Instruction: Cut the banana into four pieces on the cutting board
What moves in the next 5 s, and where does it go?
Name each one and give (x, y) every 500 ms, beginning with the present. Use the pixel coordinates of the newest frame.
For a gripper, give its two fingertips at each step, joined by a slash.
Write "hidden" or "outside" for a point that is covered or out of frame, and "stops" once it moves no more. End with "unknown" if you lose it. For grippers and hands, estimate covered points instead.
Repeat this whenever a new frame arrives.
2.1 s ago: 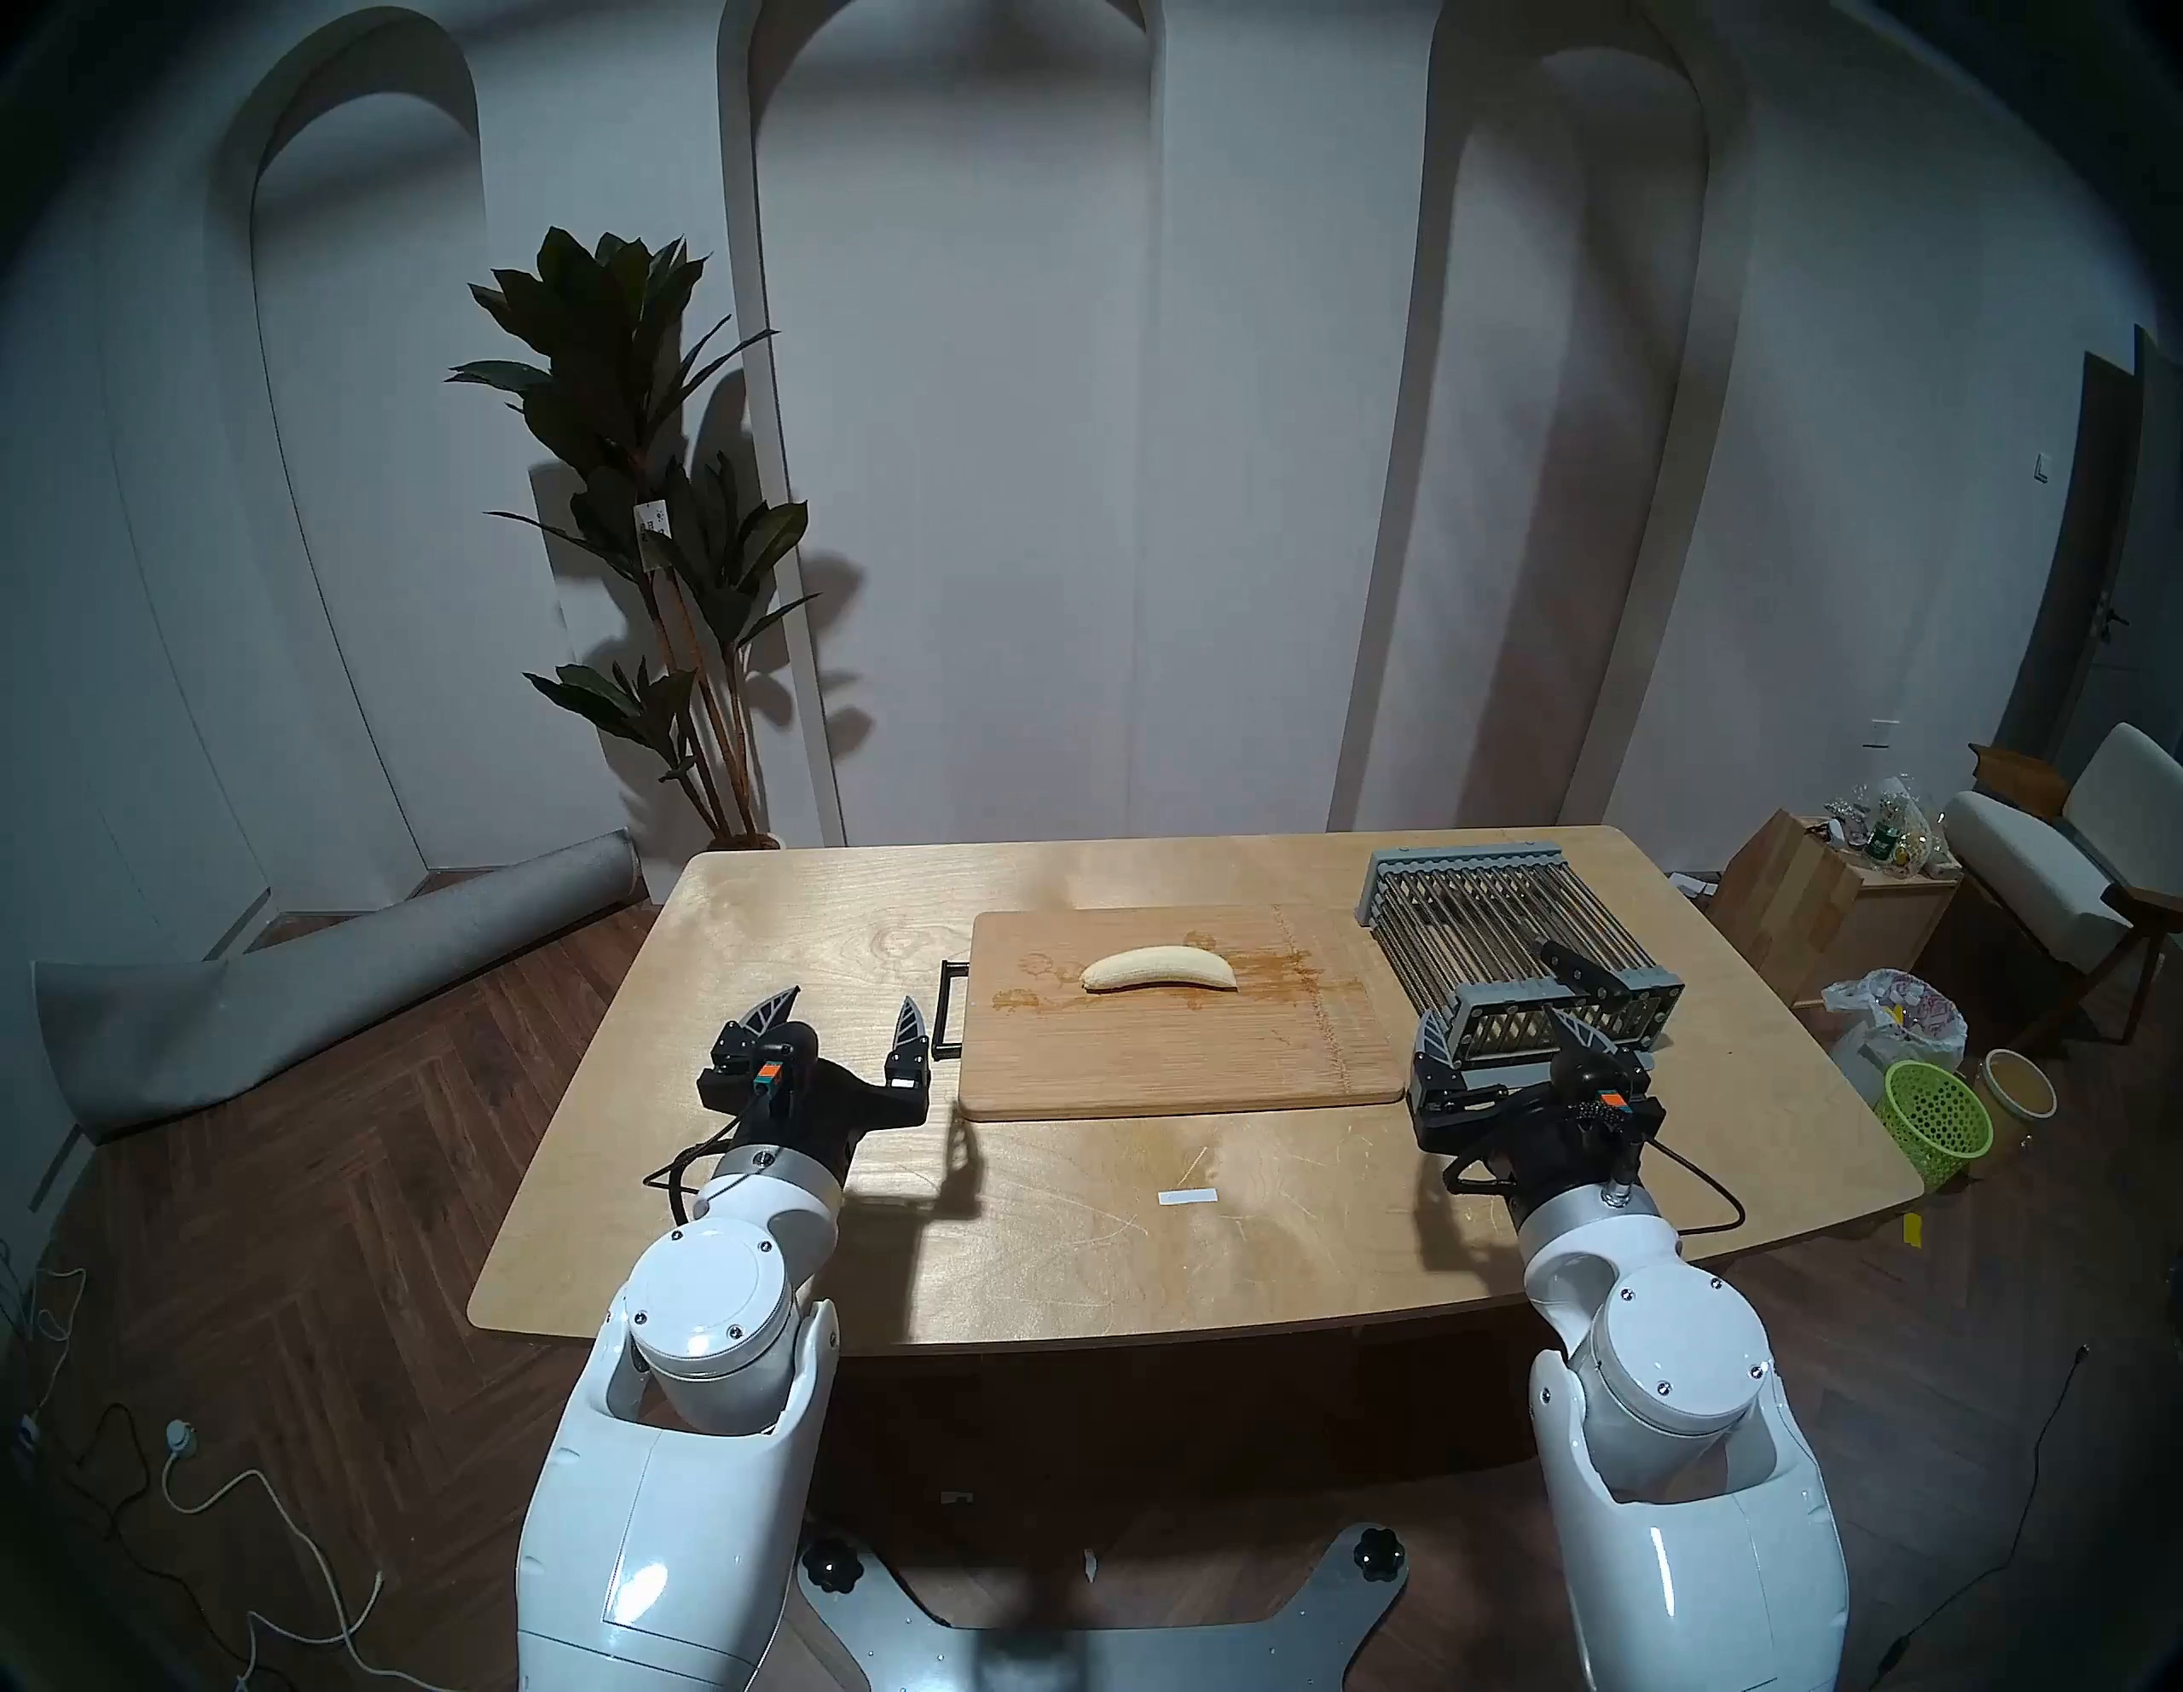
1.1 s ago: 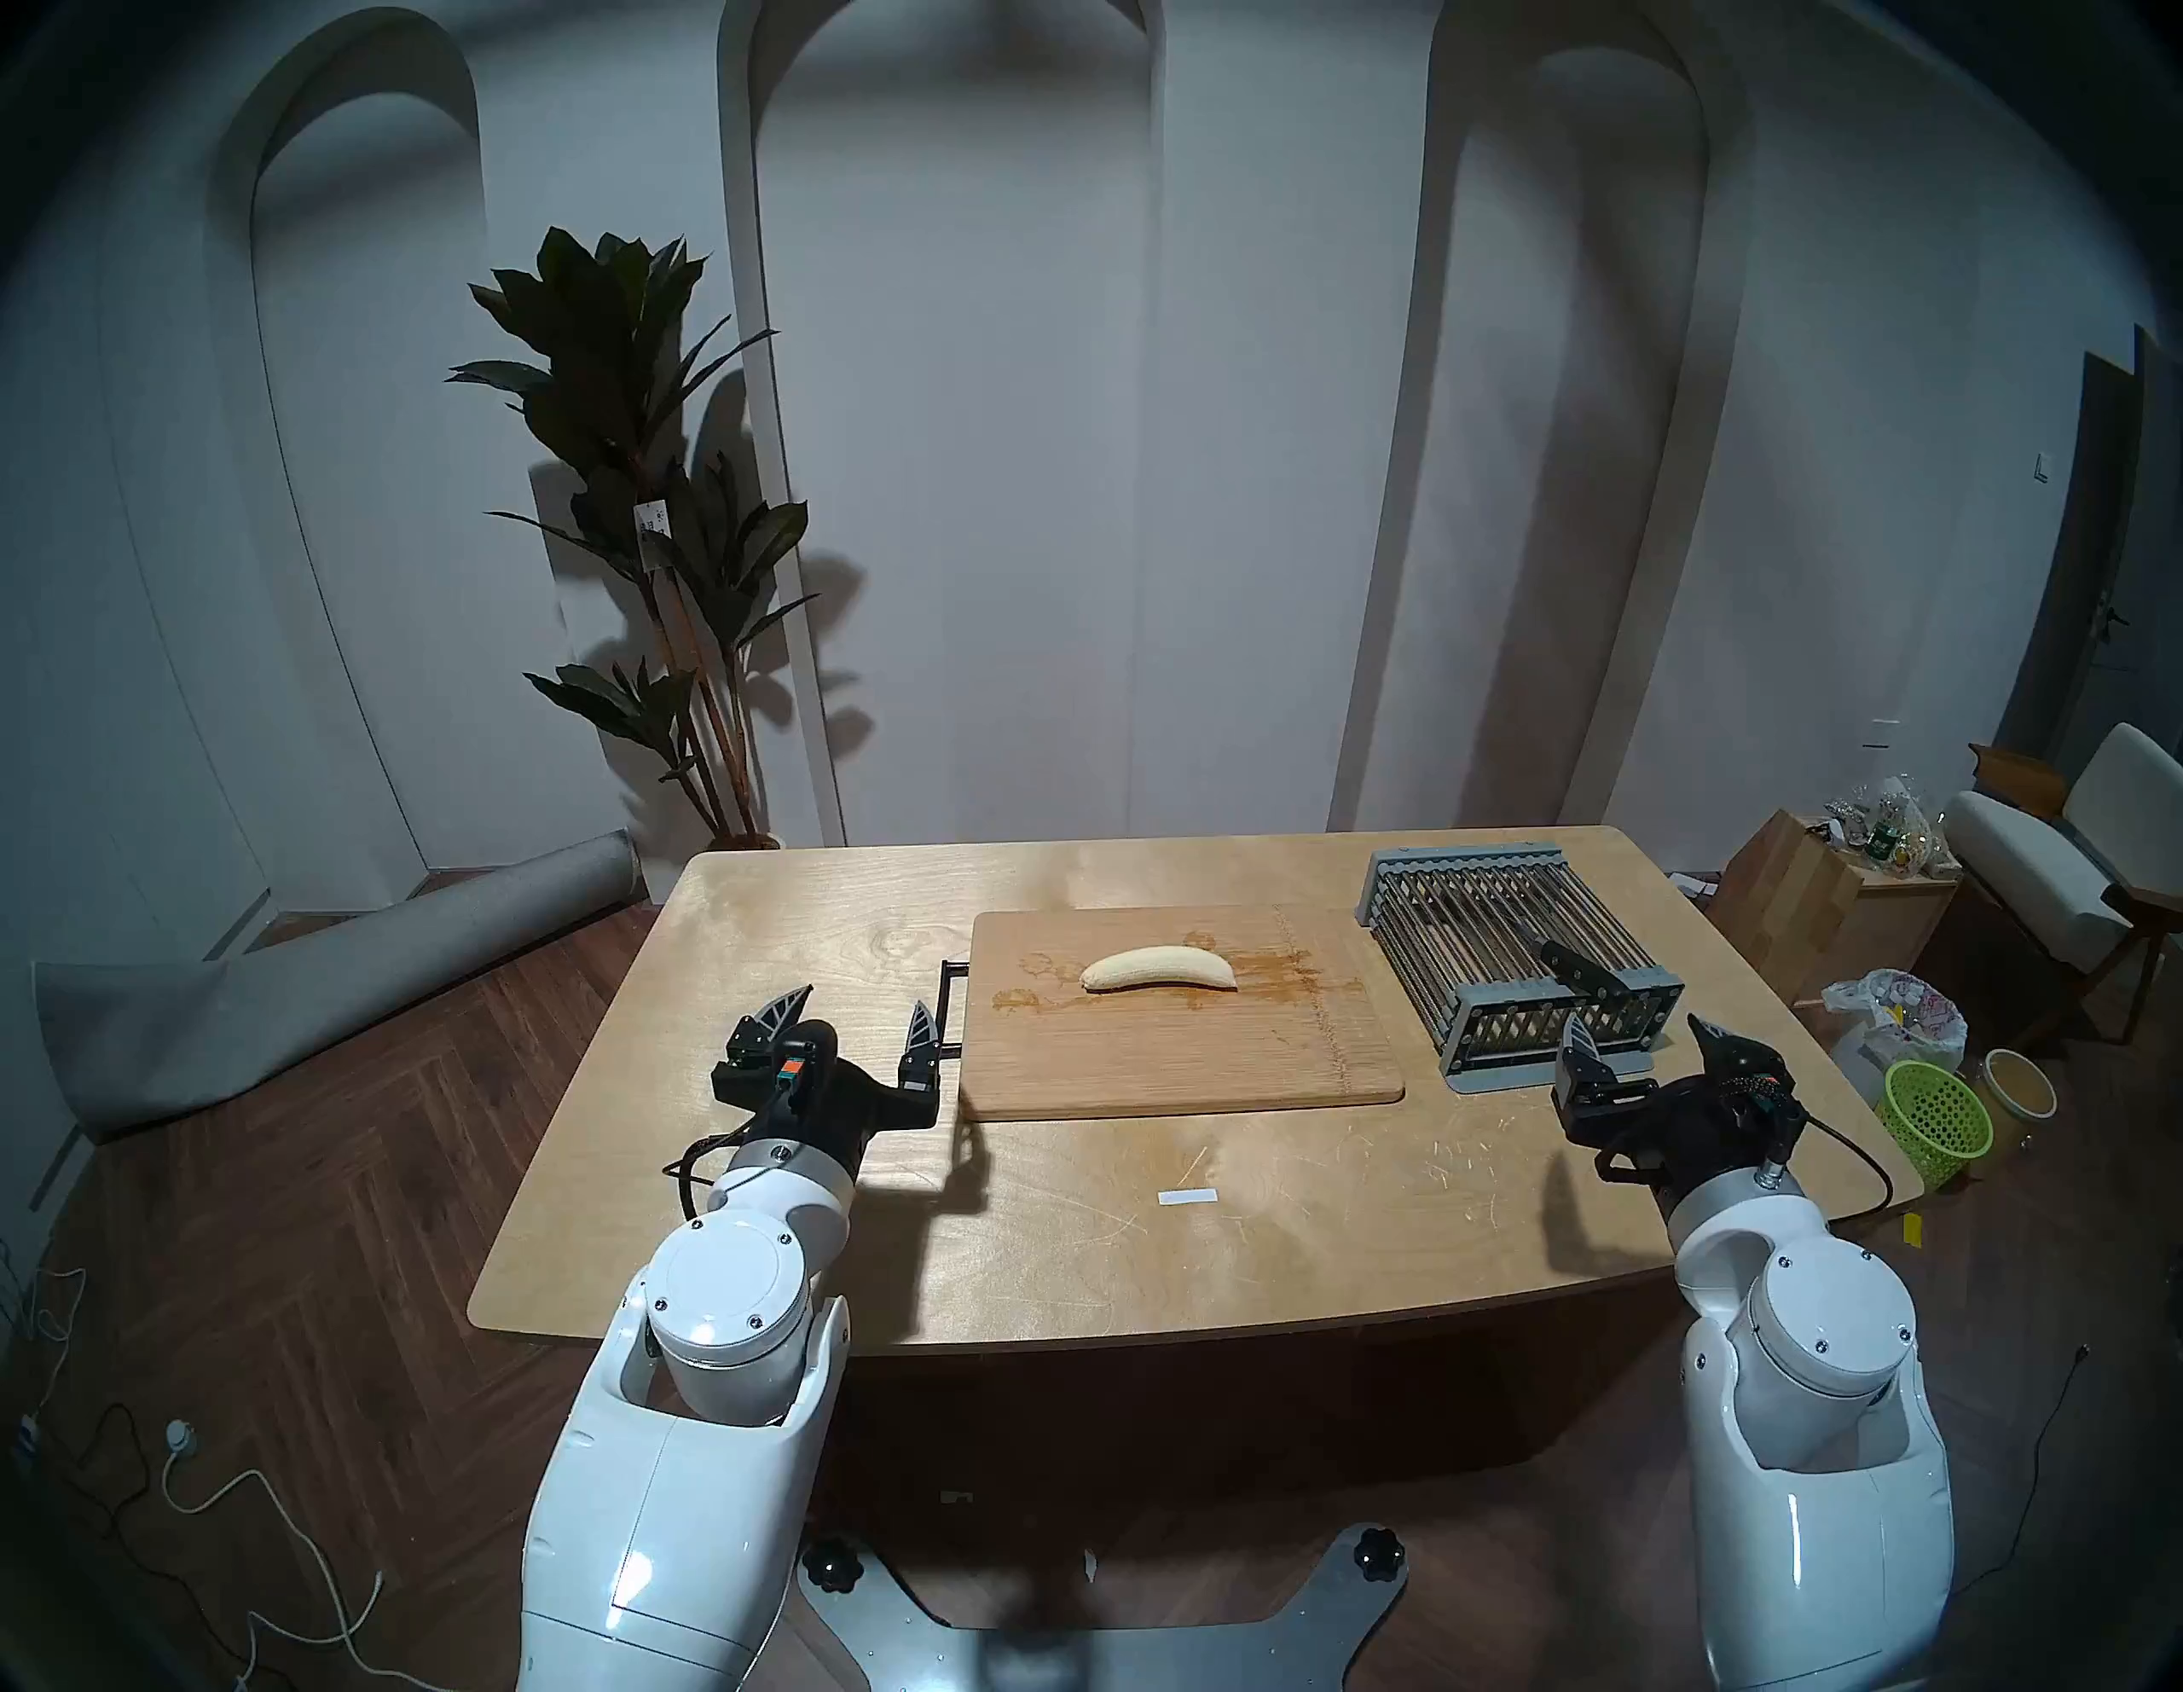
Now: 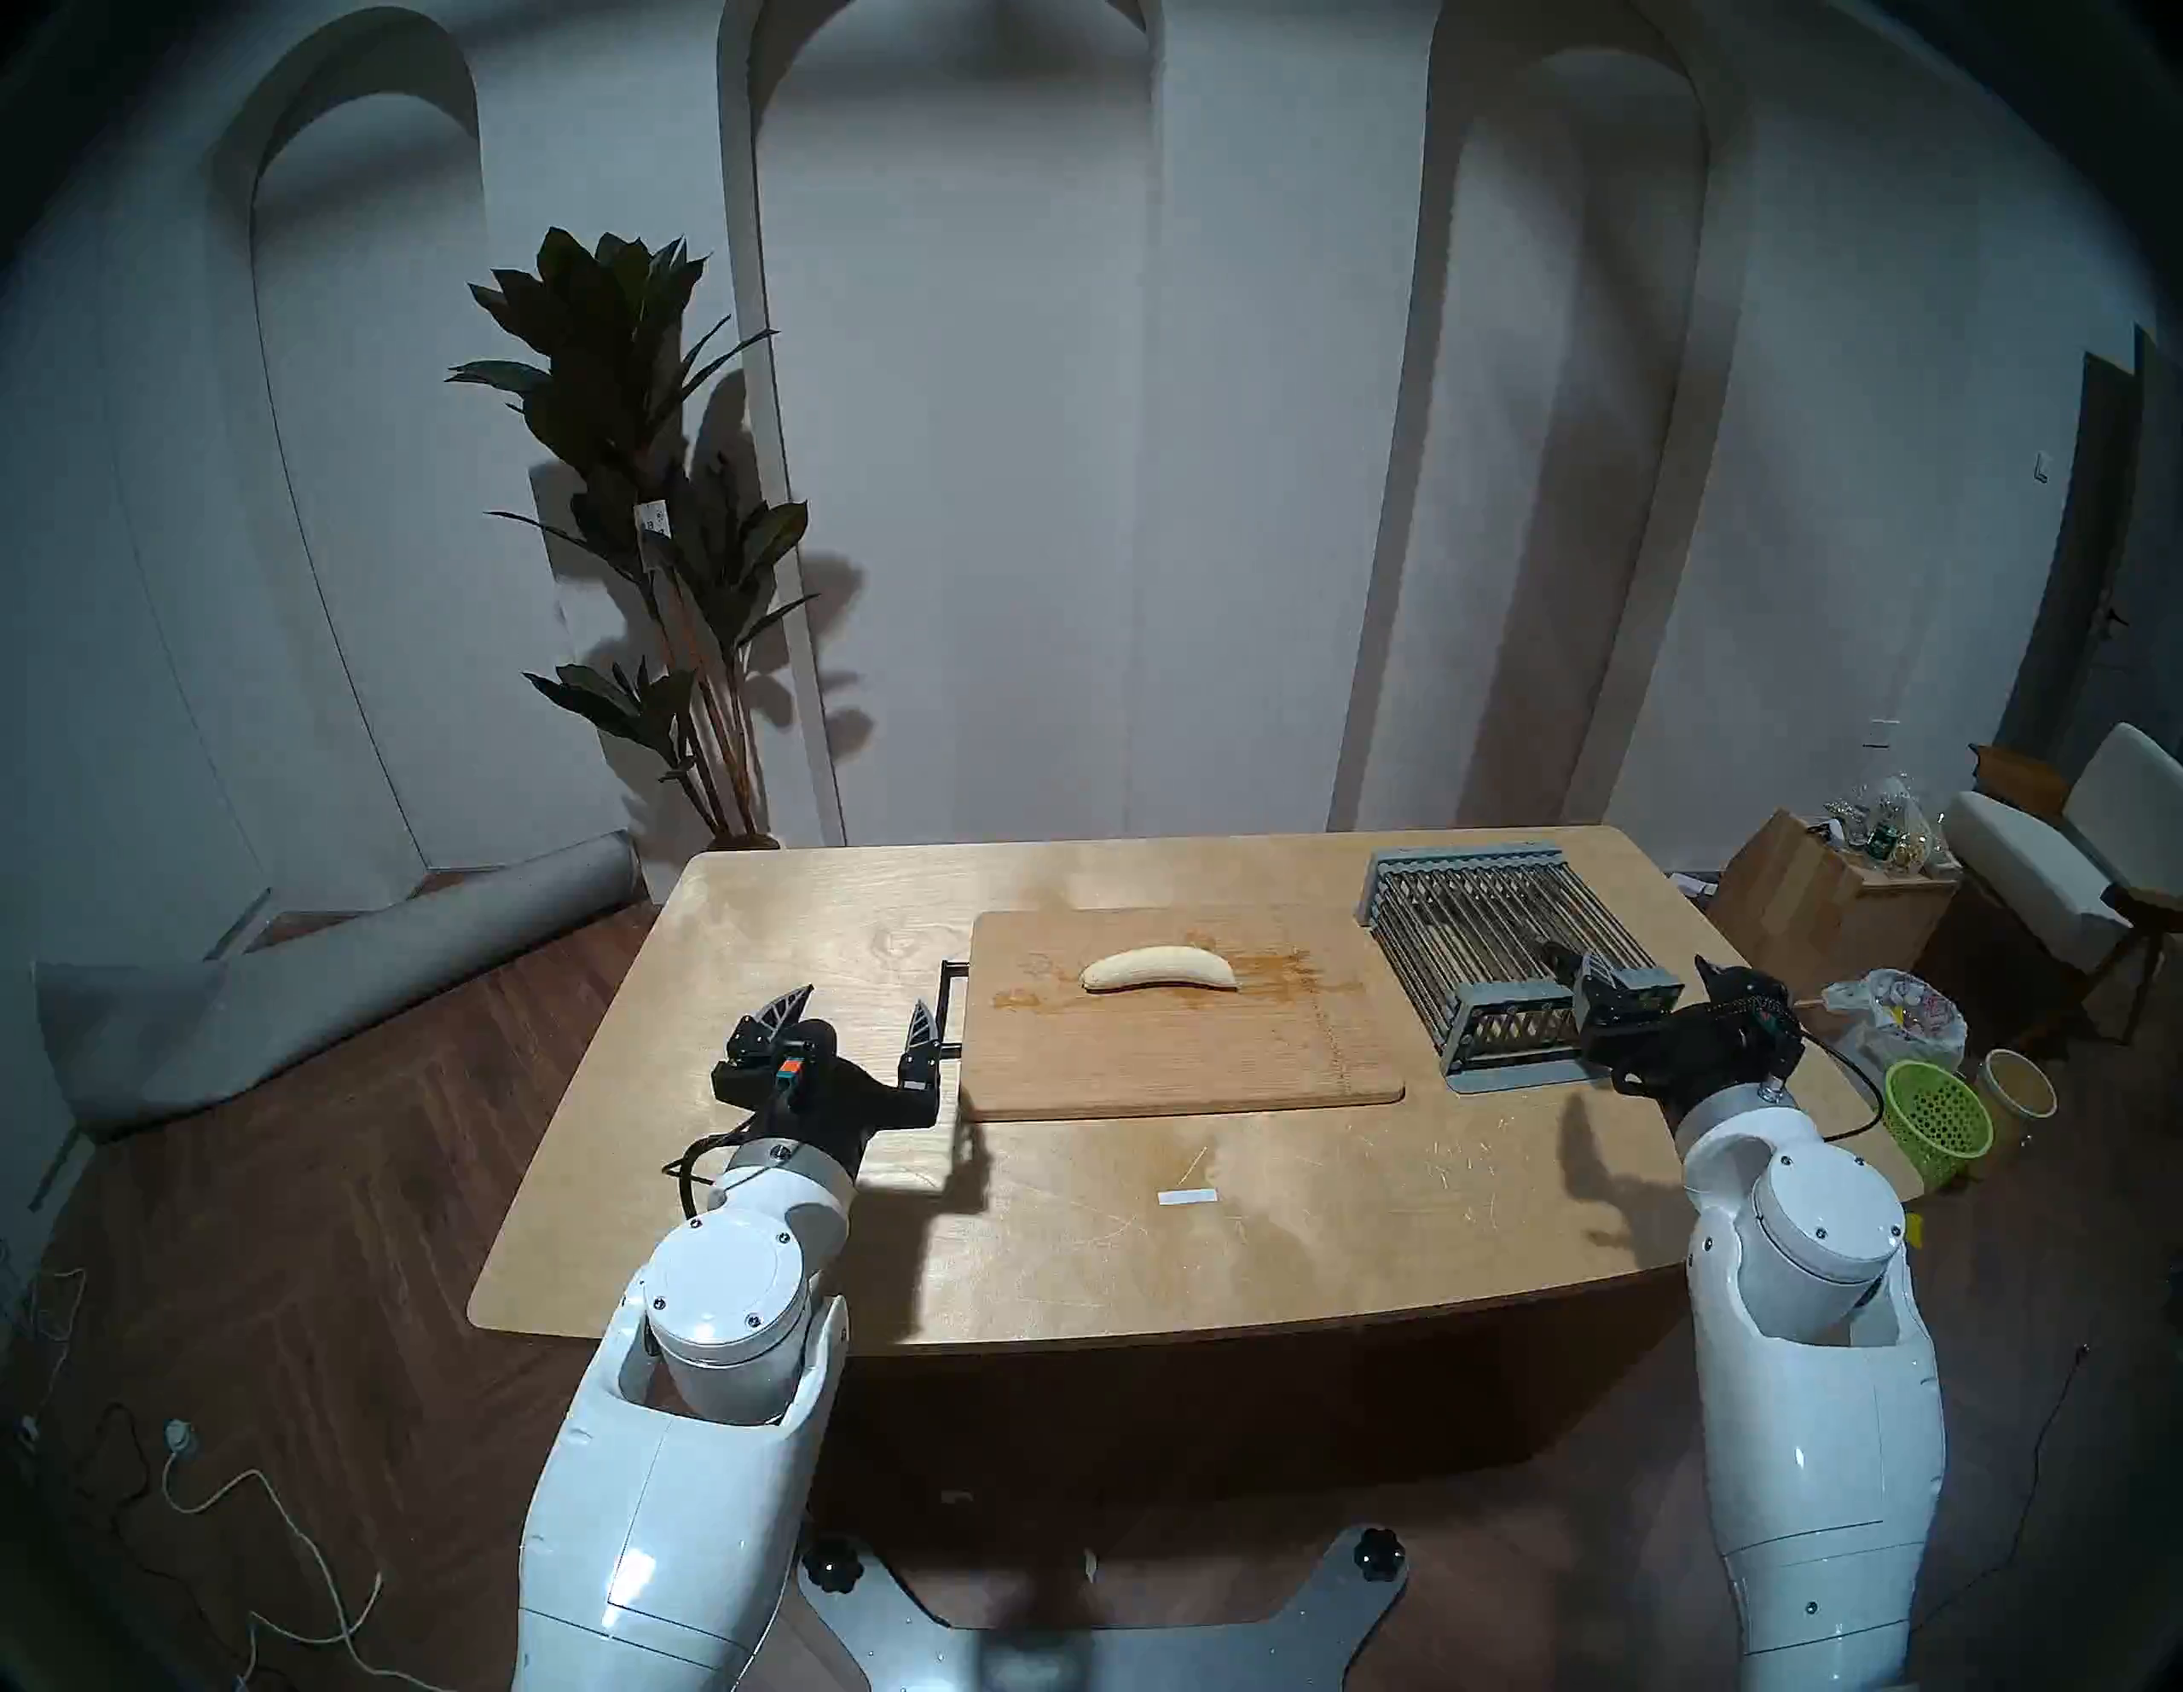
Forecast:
robot's right gripper: (1679, 955)/(1578, 948) (1661, 936)/(1558, 934) (1702, 965)/(1599, 958) (1706, 992)/(1608, 983) (1672, 963)/(1580, 959) (1631, 952)/(1543, 951) (1591, 942)/(1506, 942) (1570, 944)/(1486, 947) (1586, 952)/(1502, 954) (1565, 943)/(1483, 948) (1529, 943)/(1506, 944)

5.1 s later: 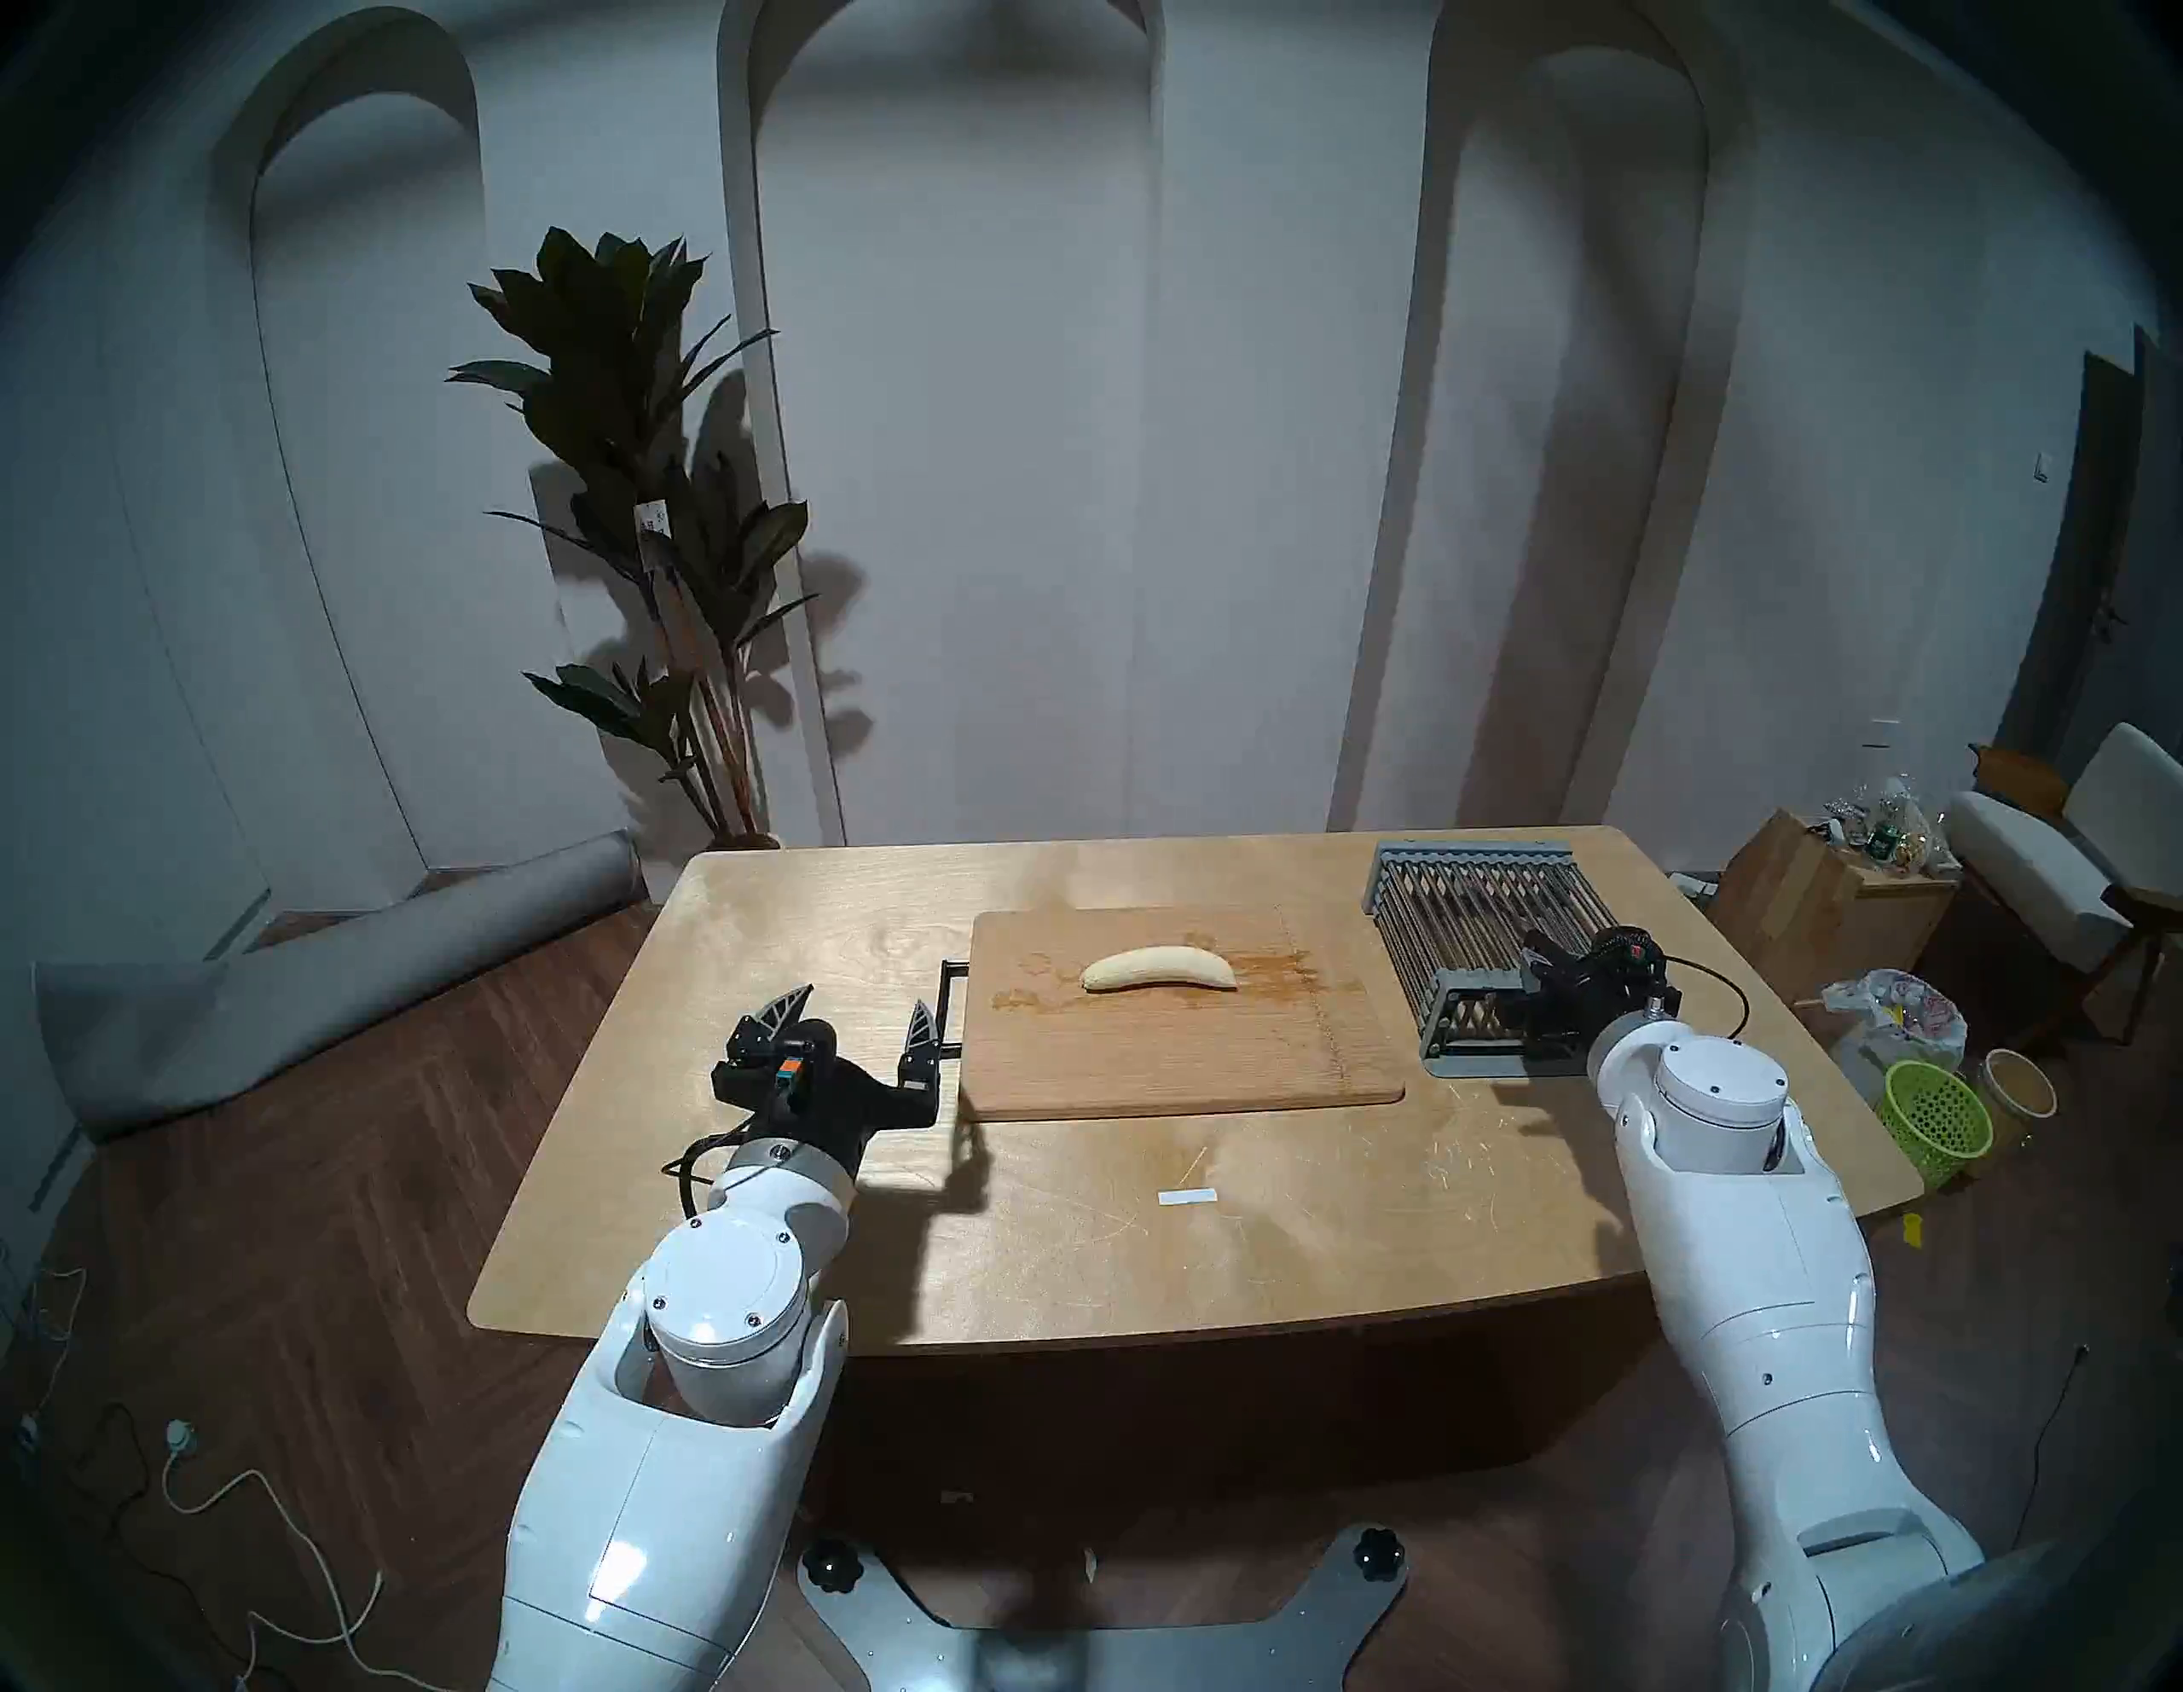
black-handled kitchen knife: (1525, 928) (1533, 925) (1534, 917) (1527, 904) (1489, 890) (1404, 872) (1317, 858) (1270, 873) (1242, 901) (1229, 921) (1215, 940)
robot's right gripper: (1533, 947)/(1510, 948) (1548, 948)/(1524, 948) (1554, 937)/(1529, 938) (1552, 911)/(1527, 912) (1524, 903)/(1499, 904) (1401, 896)/(1376, 904) (1338, 873)/(1314, 879) (1294, 901)/(1270, 906) (1267, 940)/(1243, 946) (1243, 975)/(1220, 982) (1251, 968)/(1228, 974)

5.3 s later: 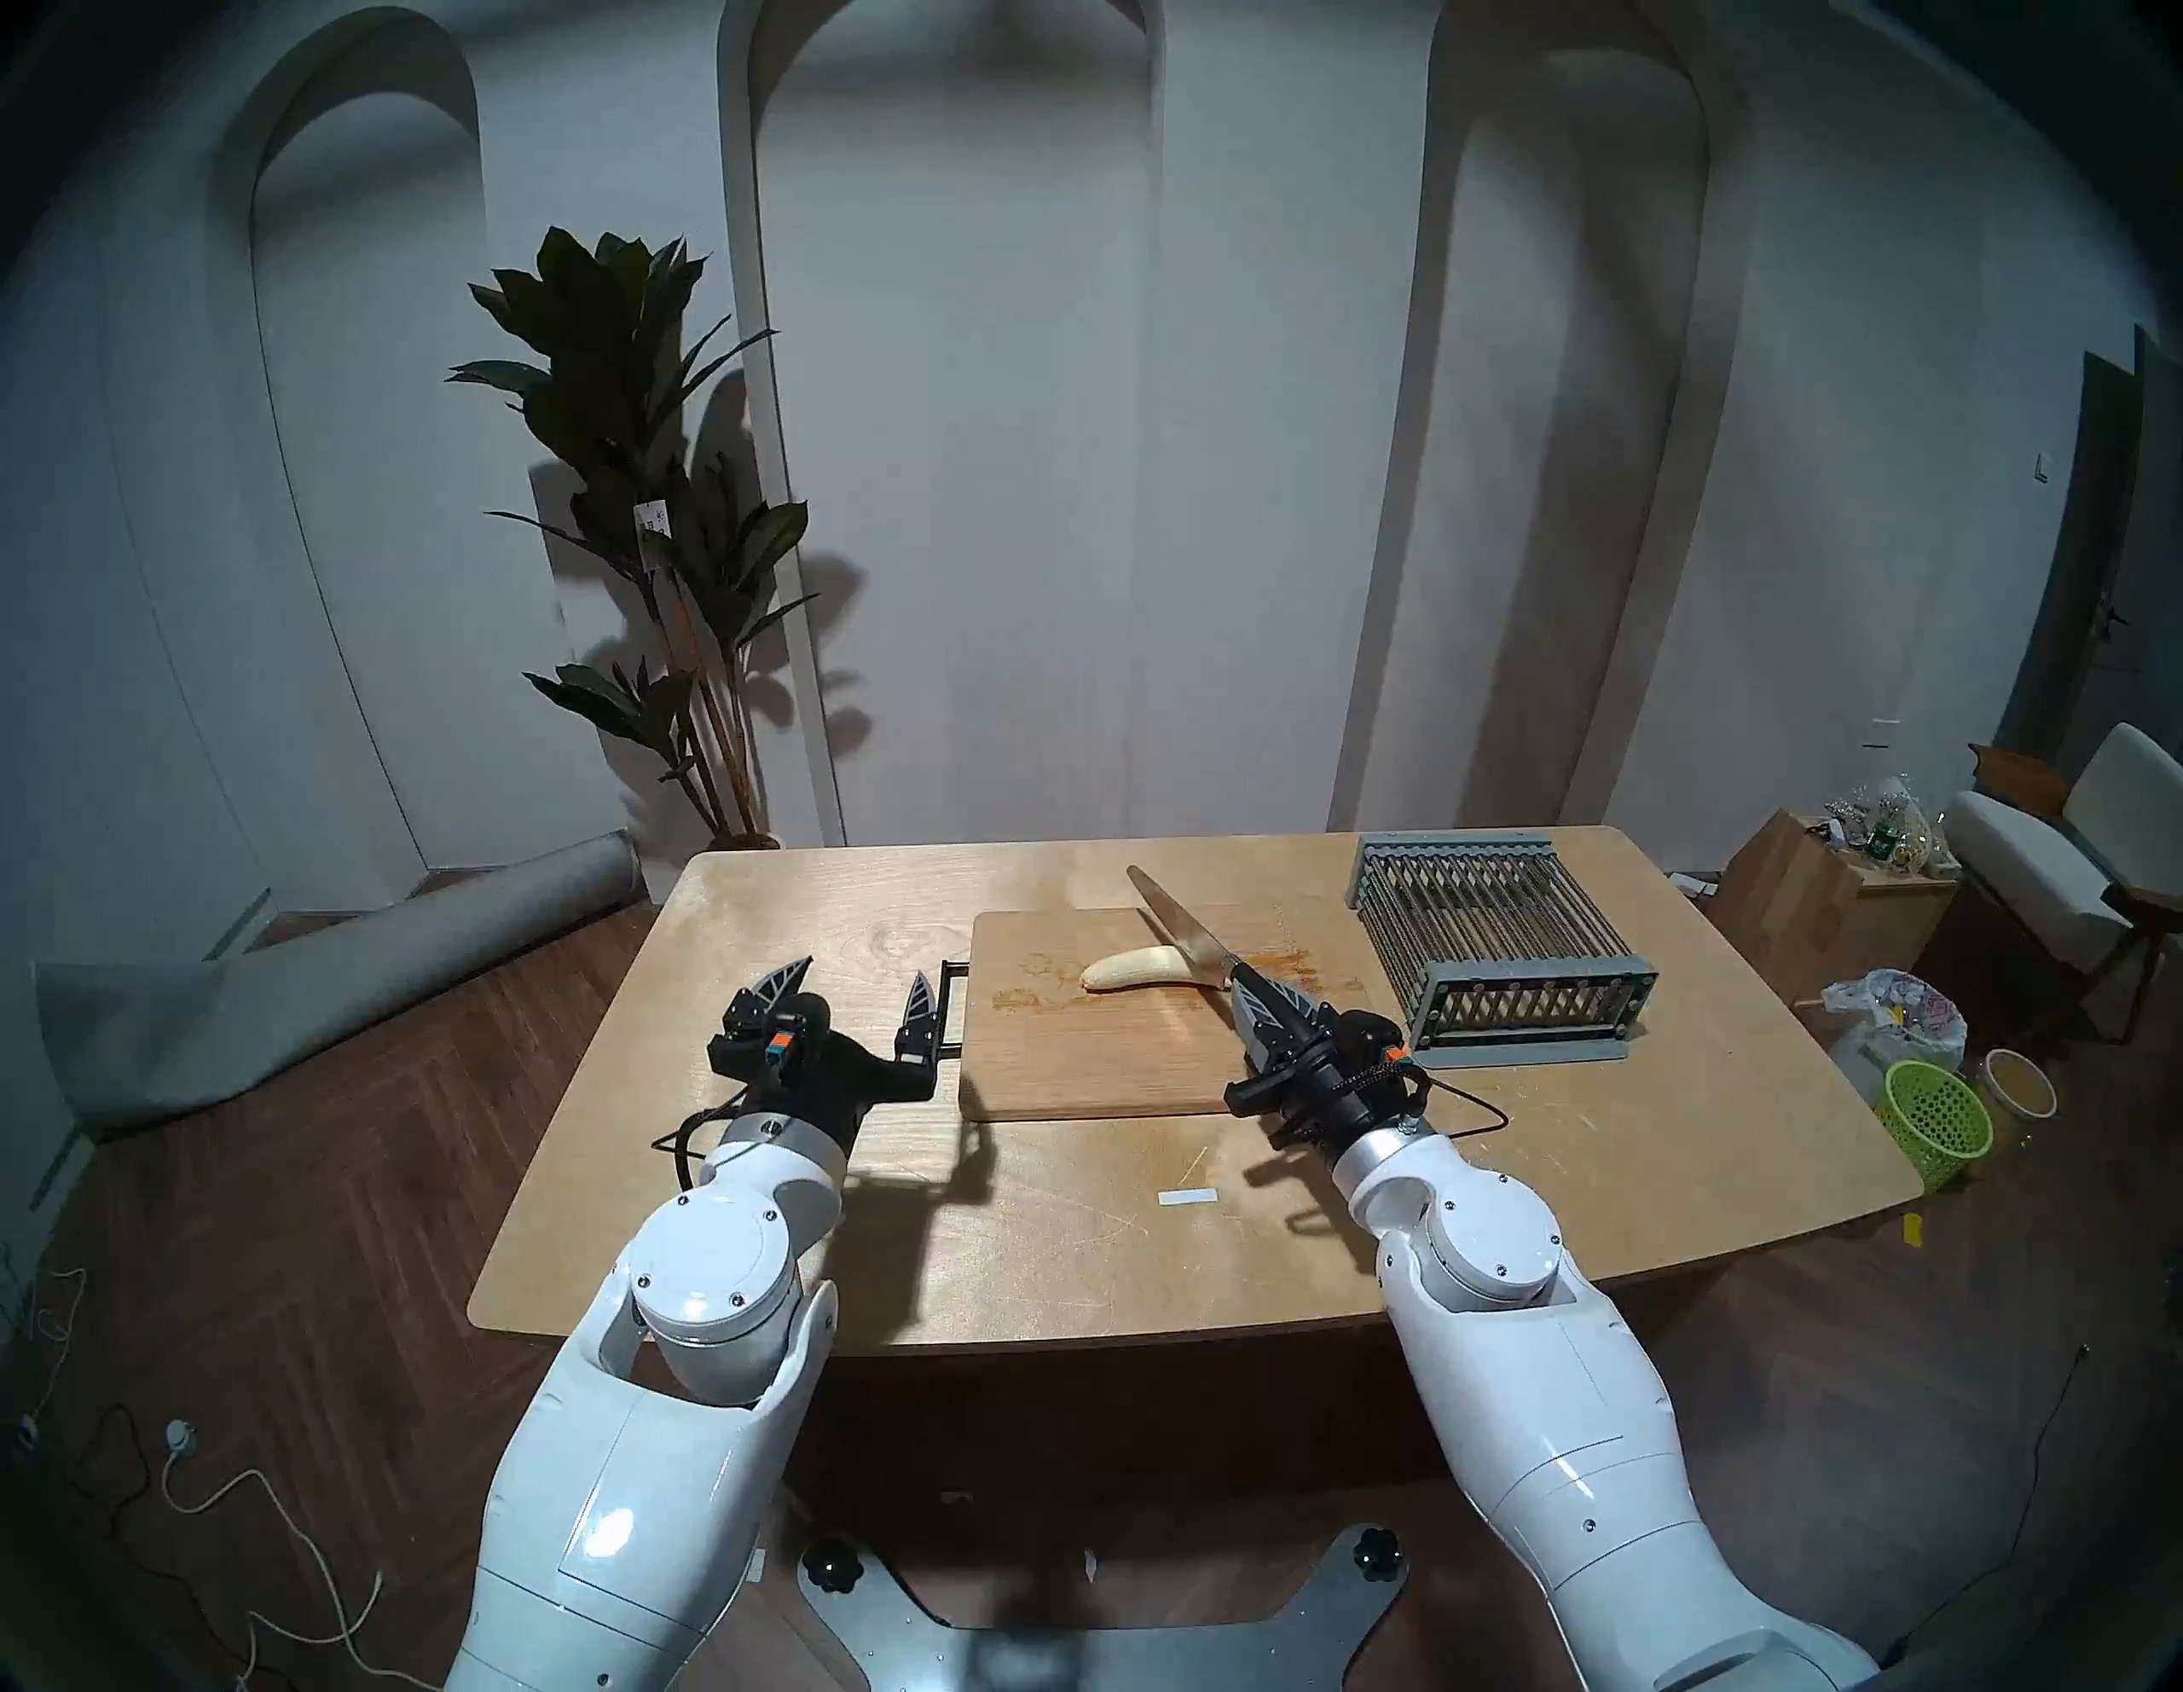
black-handled kitchen knife: (1207, 952) (1198, 964) (1194, 969) (1194, 969) (1197, 972) (1201, 976) (1208, 978) (1213, 981) (1216, 991) (1220, 1004) (1227, 1009)
robot's left gripper: (802, 962)/(906, 974) (756, 756)/(870, 767) (1017, 808)/(1111, 853) (1051, 828)/(1064, 835) (1118, 886)/(1121, 887) (1209, 890)/(1211, 892) (1212, 910)/(1214, 911) (1194, 934)/(1196, 935) (1195, 936)/(1197, 938) (1197, 966)/(1199, 968) (1202, 965)/(1204, 967)
robot's right gripper: (1243, 979)/(1220, 986) (1231, 988)/(1208, 995) (1230, 997)/(1207, 1003) (1230, 997)/(1207, 1004) (1234, 1002)/(1211, 1008) (1235, 1006)/(1212, 1013) (1242, 1004)/(1219, 1011) (1254, 1002)/(1231, 1009) (1252, 1007)/(1229, 1013) (1254, 1028)/(1231, 1034) (1263, 1035)/(1240, 1042)

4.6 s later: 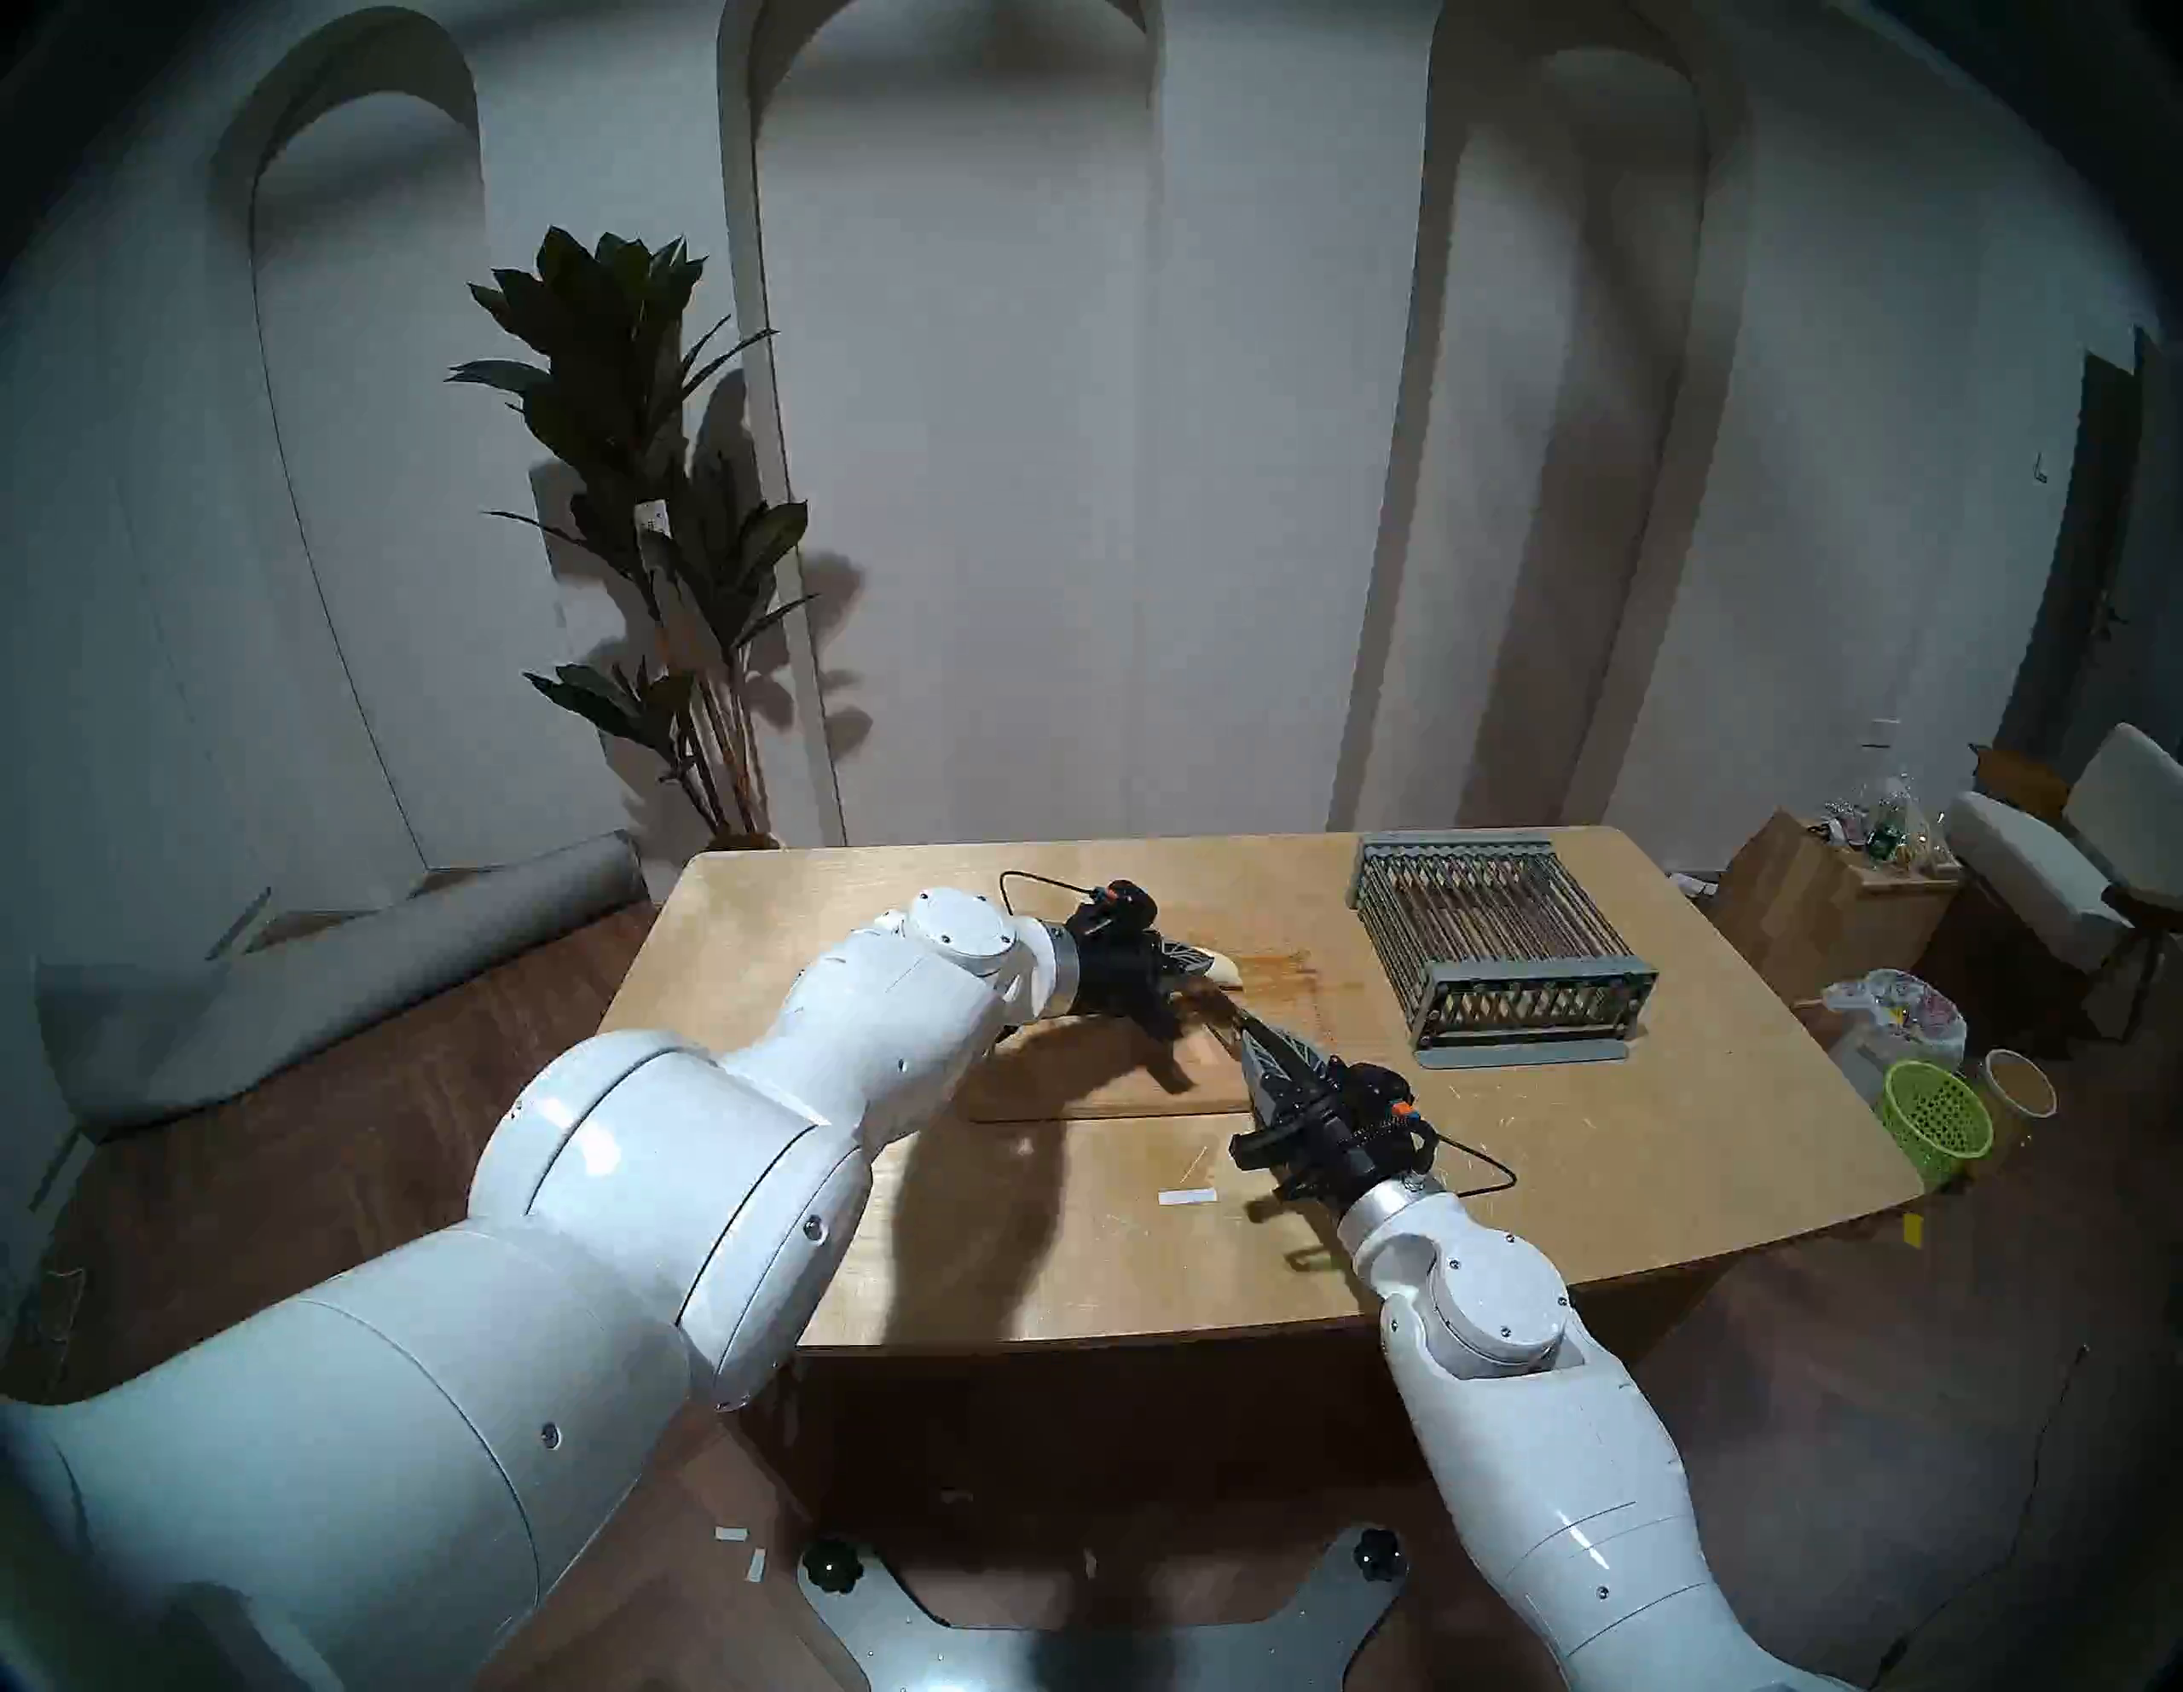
black-handled kitchen knife: (1221, 1006) (1228, 1010) (1233, 1012) (1244, 1022) (1267, 1000) (1286, 925) (1212, 916) (1178, 939) (1182, 961) (1178, 993) (1177, 1003)
robot's left gripper: (1199, 967)/(1201, 969) (1201, 962)/(1202, 963) (1143, 788)/(1145, 788) (1053, 654)/(1055, 653) (1057, 651)/(1058, 650) (1123, 703)/(1125, 702) (1080, 779)/(1081, 780) (1052, 785)/(1054, 786) (1055, 787)/(1057, 788) (1115, 784)/(1117, 785) (1188, 886)/(1191, 887)
robot's right gripper: (1255, 1030)/(1232, 1036) (1264, 1033)/(1242, 1041) (1270, 1038)/(1249, 1047) (1291, 1091)/(1273, 1106) (1343, 1028)/(1325, 1046) (1318, 973)/(1297, 985) (1234, 981)/(1212, 986) (1199, 1000)/(1177, 1003) (1205, 1013)/(1183, 1017) (1204, 1057)/(1182, 1061) (1201, 1061)/(1178, 1065)

